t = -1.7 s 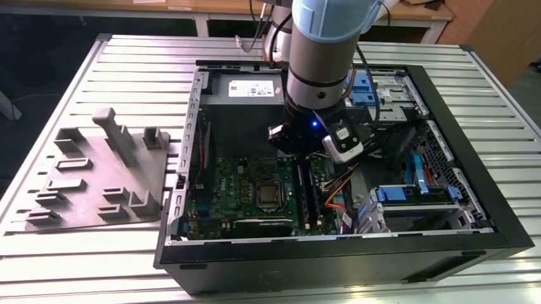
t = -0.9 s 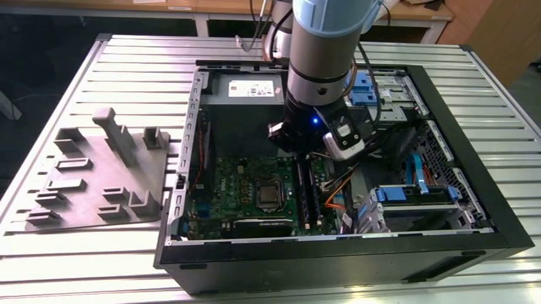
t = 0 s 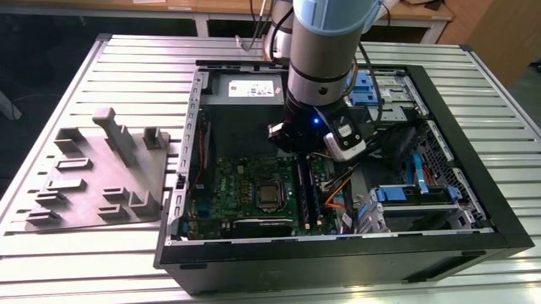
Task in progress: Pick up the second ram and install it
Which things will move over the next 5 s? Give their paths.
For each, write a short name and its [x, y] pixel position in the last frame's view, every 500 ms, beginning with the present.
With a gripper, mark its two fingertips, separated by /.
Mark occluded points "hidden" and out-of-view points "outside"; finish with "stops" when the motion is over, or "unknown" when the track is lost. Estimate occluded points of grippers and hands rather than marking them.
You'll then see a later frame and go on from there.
gripper: [302, 162]/[302, 162] [303, 168]/[303, 168] [304, 174]/[303, 174] [305, 182]/[305, 182] [306, 189]/[306, 189] [307, 195]/[307, 195] [307, 198]/[307, 198] stops

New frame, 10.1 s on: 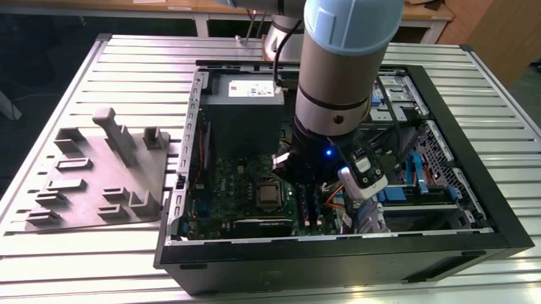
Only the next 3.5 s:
gripper: [309, 195]/[309, 195] [310, 193]/[310, 193] [310, 192]/[309, 192] [309, 186]/[308, 186] [308, 180]/[307, 180] stops

